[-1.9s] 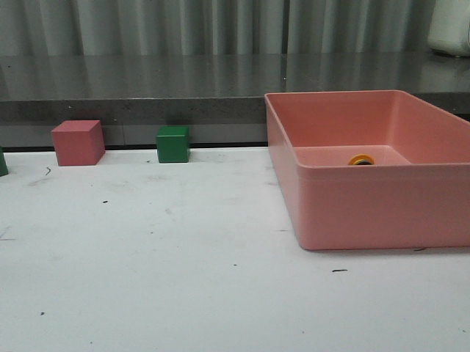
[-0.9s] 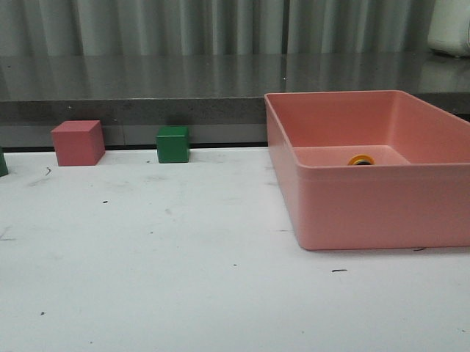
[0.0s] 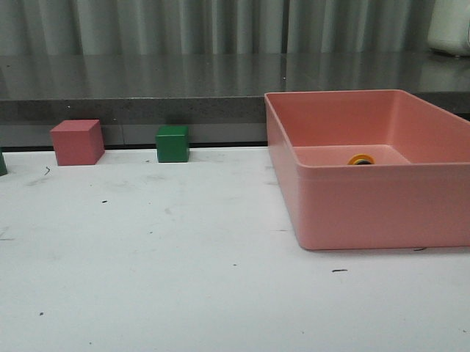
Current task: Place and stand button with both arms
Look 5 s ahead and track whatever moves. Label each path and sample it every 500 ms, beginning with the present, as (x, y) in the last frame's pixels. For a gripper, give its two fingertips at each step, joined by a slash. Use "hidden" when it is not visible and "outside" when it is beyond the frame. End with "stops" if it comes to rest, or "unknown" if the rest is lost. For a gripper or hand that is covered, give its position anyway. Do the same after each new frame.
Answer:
yellow-capped push button: (366, 178) (366, 178) (366, 178) (366, 178) (366, 178) (369, 164) (372, 141) (376, 117) (258, 100) (124, 175) (138, 224)
robot's right gripper: outside outside outside outside (393, 83)/(456, 90) (350, 153)/(401, 160) (351, 181)/(380, 185) (353, 120)/(382, 124) (213, 47)/(246, 53) (104, 183)/(142, 186) (117, 227)/(152, 234)

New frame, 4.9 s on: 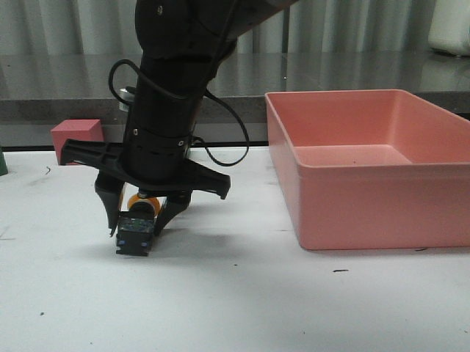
robot's left gripper: outside outside outside outside outside outside outside (55, 95)/(119, 90) (99, 201)/(160, 200) (116, 234)/(169, 235) (127, 227)/(151, 229)
robot's right gripper: (117, 227)/(152, 234) (110, 223)/(161, 234) (137, 126)/(139, 126) (290, 26)/(290, 26) outside outside outside outside outside outside outside

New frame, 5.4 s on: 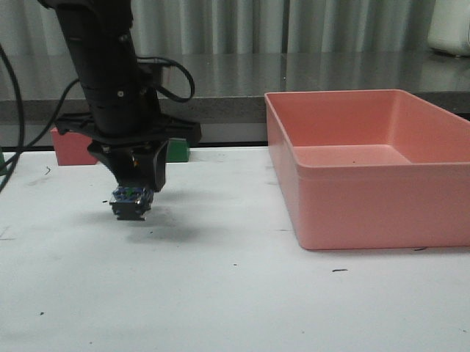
yellow-capped push button: (134, 188) (137, 126) (129, 156) (129, 188) (133, 199) (137, 202) stops
robot's left gripper: (137, 186)/(158, 187) (138, 120)/(158, 118) (128, 159)/(146, 161) (133, 183)/(152, 186) (133, 194)/(151, 197) (127, 181)/(163, 188) (104, 112)/(145, 116) outside outside outside outside

